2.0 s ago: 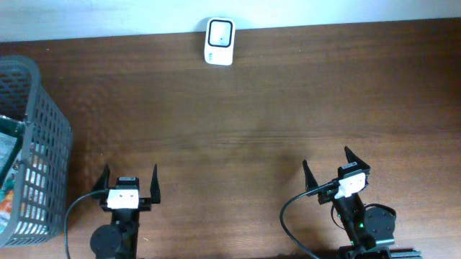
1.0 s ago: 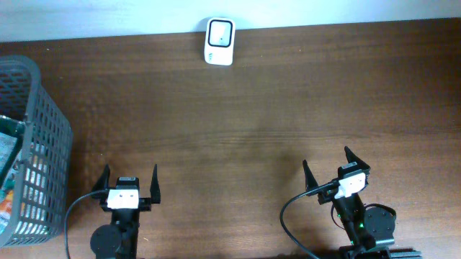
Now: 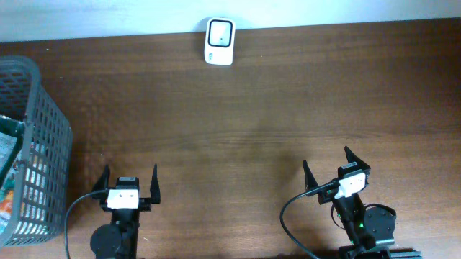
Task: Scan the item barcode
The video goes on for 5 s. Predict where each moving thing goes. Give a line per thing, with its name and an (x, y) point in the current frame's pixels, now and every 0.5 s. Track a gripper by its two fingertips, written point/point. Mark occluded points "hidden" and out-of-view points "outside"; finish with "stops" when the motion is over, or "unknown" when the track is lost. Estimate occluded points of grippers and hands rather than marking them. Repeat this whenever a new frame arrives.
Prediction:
robot's left gripper: (107, 168)/(148, 168) (102, 162)/(146, 163) (86, 119)/(135, 125) (68, 59)/(118, 68) outside outside outside/(11, 159) (3, 144)/(39, 143) outside/(28, 142) outside/(27, 164) (18, 175)/(18, 175)

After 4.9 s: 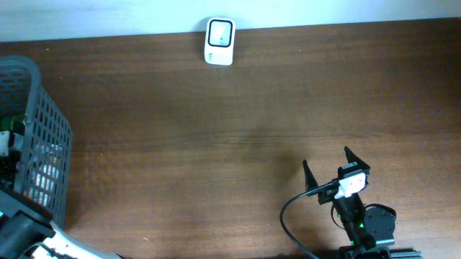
green 3M gloves packet: (2, 157) hidden hidden hidden (224, 135) (226, 139) stops
robot's left gripper: (11, 176)/(24, 172) outside outside (168, 98)/(168, 98) (215, 133)/(215, 133) (184, 131)/(215, 117) outside/(30, 71) outside/(5, 144) outside/(1, 189) (2, 217)/(8, 209) outside

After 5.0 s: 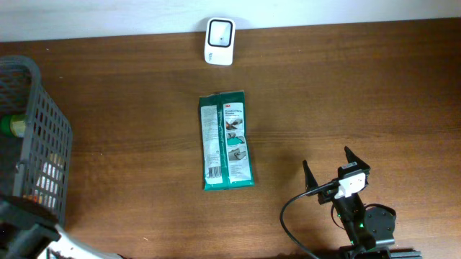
small mint-green pouch: hidden (79, 101) (186, 141) (188, 146) (189, 150) stops
robot's left gripper: outside (83, 78)/(83, 78) (187, 133)/(187, 133) (175, 131)/(200, 131) (23, 124)/(58, 100) outside outside/(12, 182) (18, 222)/(36, 200) (3, 196)/(3, 196) (68, 107)/(68, 107) (182, 144)/(182, 144)

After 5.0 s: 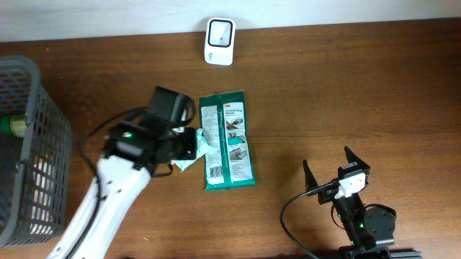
white tube with gold cap: (42, 193) (42, 193) (42, 193) (42, 193) (42, 193) (42, 193) (36, 186) (18, 183) (14, 133) (122, 112) (186, 126)
robot's left gripper: (182, 144)/(182, 144) (199, 163)/(200, 163) (188, 154)/(207, 154) (59, 105)/(89, 91) outside (14, 198)/(33, 181) (40, 206)/(55, 195) (16, 189)/(16, 188) outside (125, 114)/(126, 113) (224, 134)/(225, 134)

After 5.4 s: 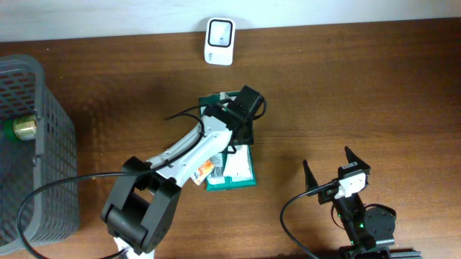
white tube with gold cap: (236, 137) (246, 142) stops
robot's left gripper: (220, 136)/(243, 134) (89, 61)/(120, 47) outside outside outside/(1, 134) outside/(6, 140) outside/(10, 146) outside/(7, 138) outside/(18, 131) outside/(23, 134) outside/(23, 134)

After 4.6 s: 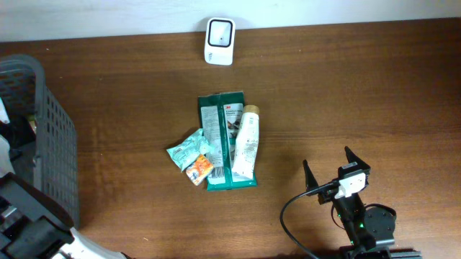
robot's left gripper: outside/(23, 134) outside/(26, 132) (3, 129)/(32, 124) (4, 129)/(37, 127) (35, 164)/(57, 150) outside/(17, 127) (8, 145)/(29, 126) (9, 144)/(30, 124) (21, 147)/(36, 133) outside (130, 86)/(154, 84)

